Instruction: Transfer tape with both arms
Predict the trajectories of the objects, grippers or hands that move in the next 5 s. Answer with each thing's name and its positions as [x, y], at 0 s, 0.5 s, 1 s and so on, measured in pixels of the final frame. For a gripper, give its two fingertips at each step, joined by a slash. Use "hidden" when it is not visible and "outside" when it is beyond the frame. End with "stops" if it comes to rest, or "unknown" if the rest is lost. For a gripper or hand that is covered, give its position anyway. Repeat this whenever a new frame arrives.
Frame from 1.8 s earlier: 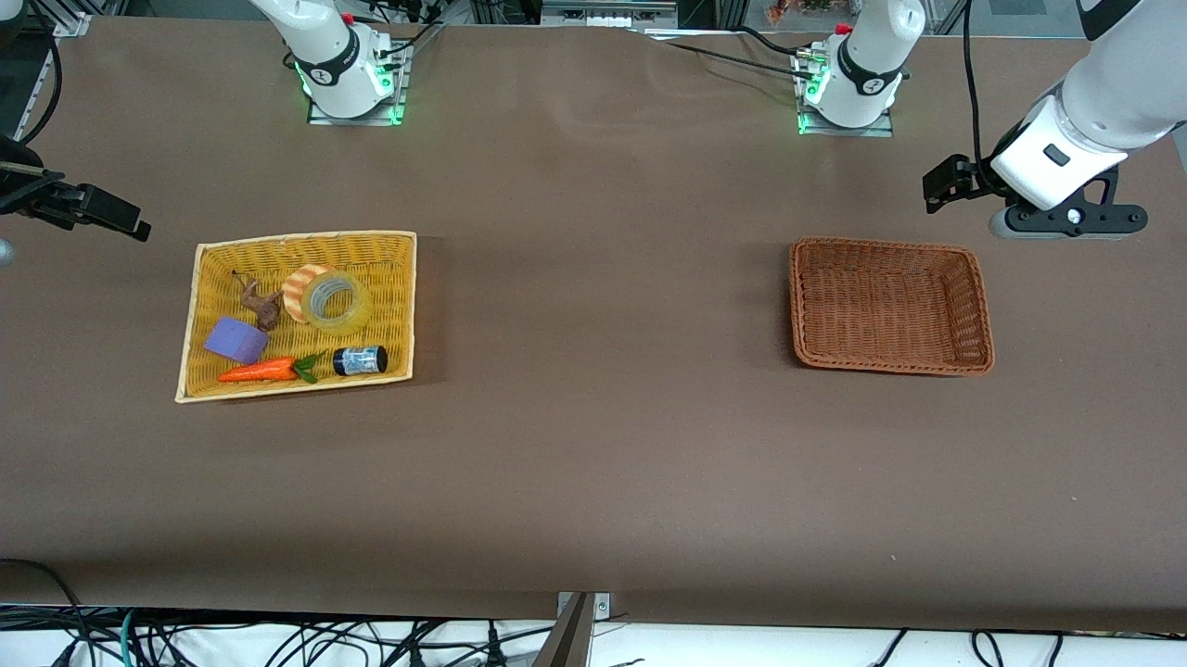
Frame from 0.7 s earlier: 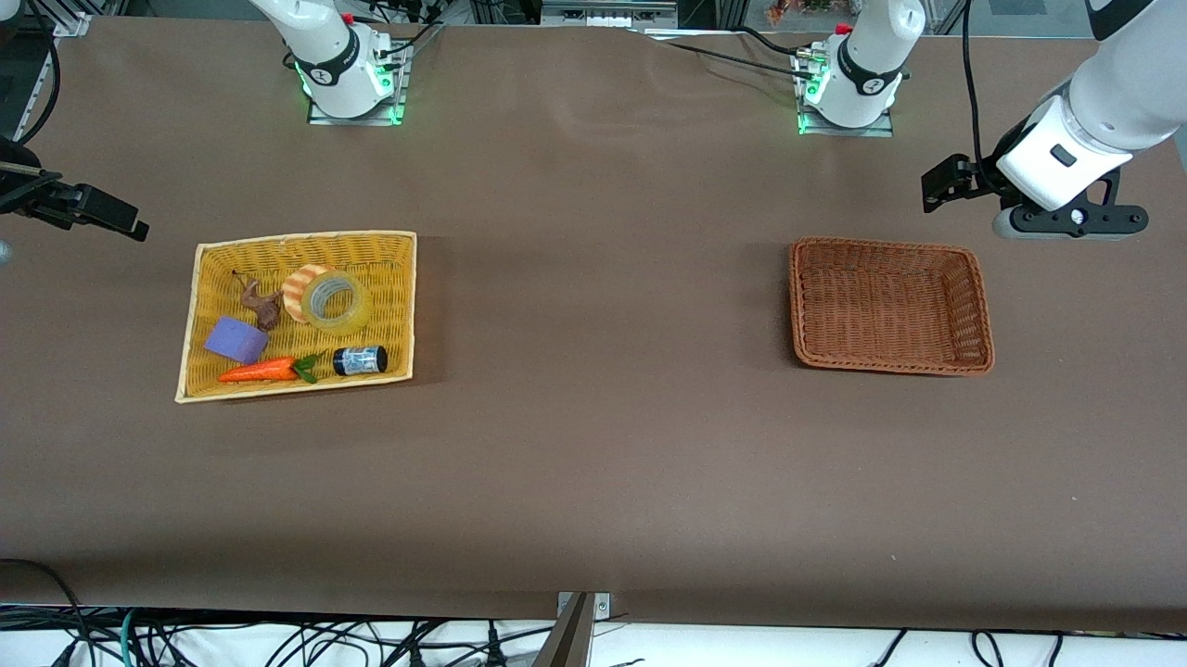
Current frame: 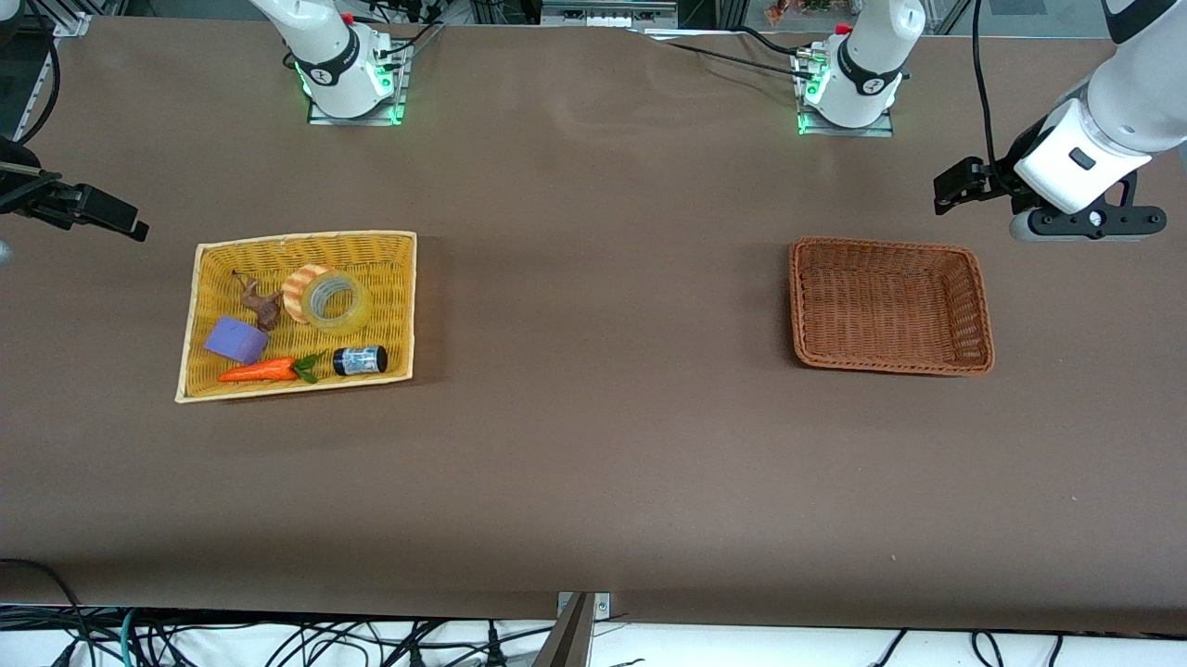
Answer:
yellow tape roll: [336, 302] [336, 302] [336, 302] [336, 302] [336, 302] [336, 302] [336, 302] [336, 302] [336, 302] [334, 304] [382, 297]
robot's right gripper: [74, 223]/[142, 233] [74, 223]/[142, 233] [74, 223]/[142, 234] [89, 228]/[155, 239] [168, 240]/[228, 246] [281, 254]/[334, 261] [310, 265]/[359, 272] [335, 290]/[380, 294] [348, 296]/[378, 298] [356, 300]/[367, 299] [345, 293]/[357, 292]

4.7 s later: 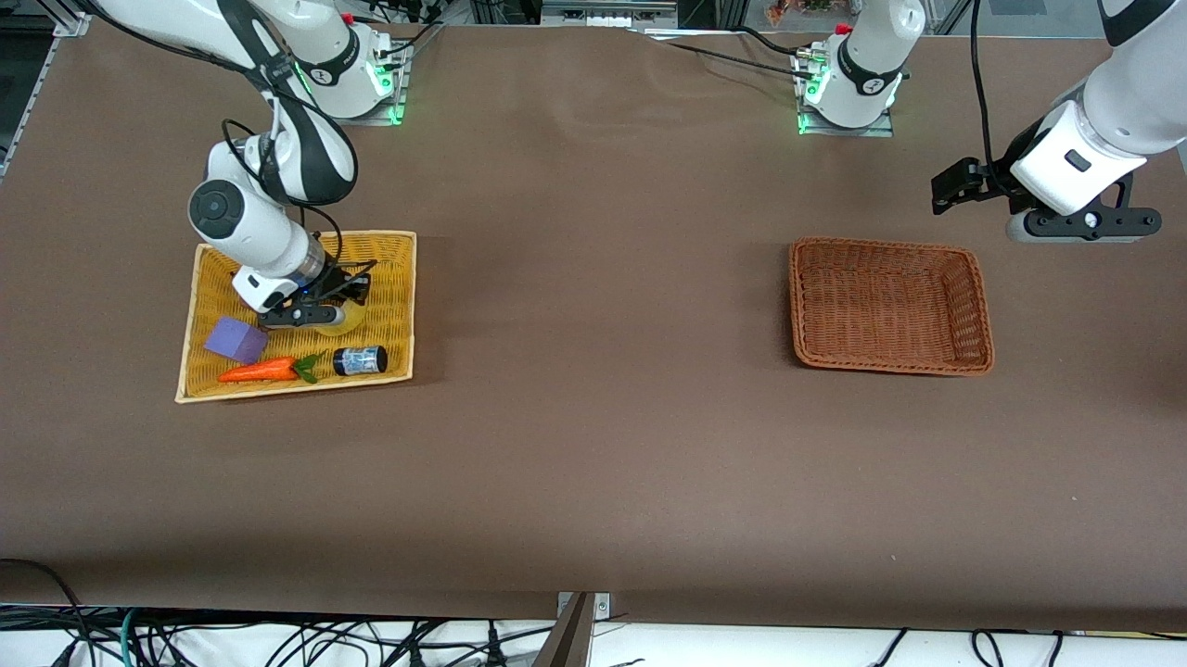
yellow tape roll: [334, 306] [407, 292] [479, 278] [558, 273] [595, 276] stops
robot's left gripper: [937, 206]/[1007, 206] [937, 207]/[1007, 207] [944, 209]/[1014, 207] [946, 209]/[1015, 207] [947, 209]/[1016, 208] [946, 212]/[1015, 210] [906, 235]/[970, 234] [771, 257]/[830, 250] [649, 271]/[699, 265] [599, 270]/[643, 264] [600, 270]/[634, 265]
robot's right gripper: [349, 302]/[360, 301] [371, 285]/[383, 285] [496, 269]/[509, 269] [587, 262]/[599, 263] [615, 270]/[626, 271] [612, 278]/[625, 279] [594, 276]/[640, 279] [418, 288]/[483, 287] [229, 296]/[300, 294] [99, 286]/[172, 290] [33, 247]/[105, 255]

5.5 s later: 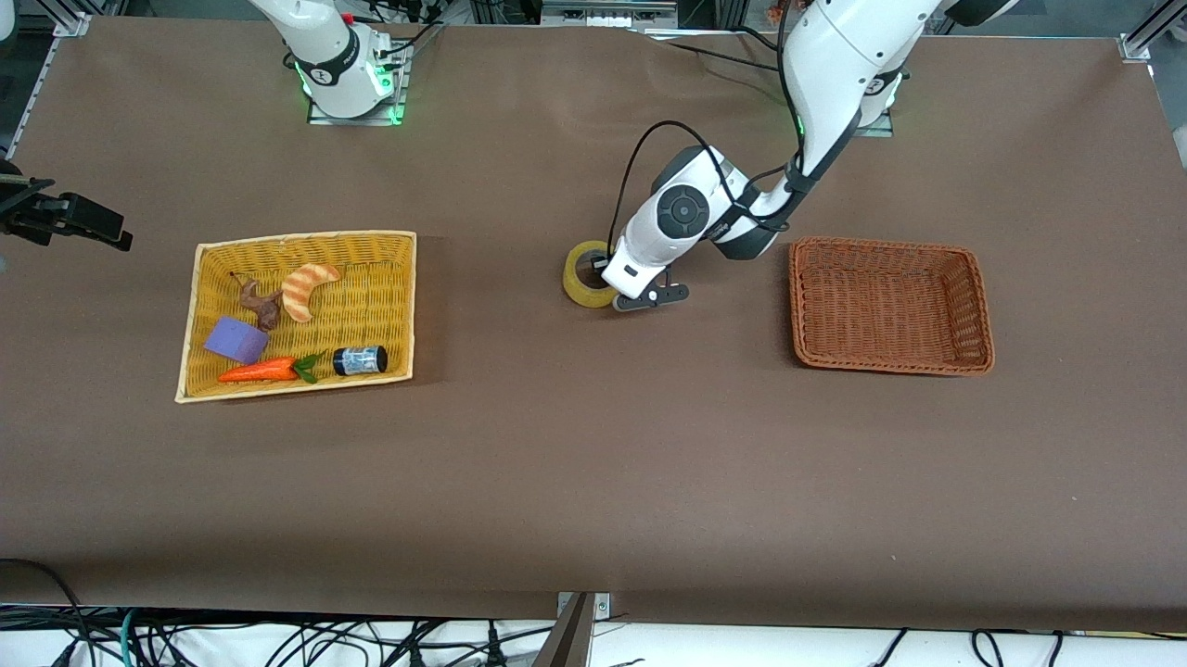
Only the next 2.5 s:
yellow tape roll: [592, 274] [685, 283] [795, 283] [858, 283] [869, 286] [866, 289]
robot's left gripper: [611, 271]/[621, 270] [714, 283]/[727, 283] [852, 290]/[864, 292] [879, 289]/[890, 292] [876, 290]/[900, 297] [889, 278]/[938, 292]

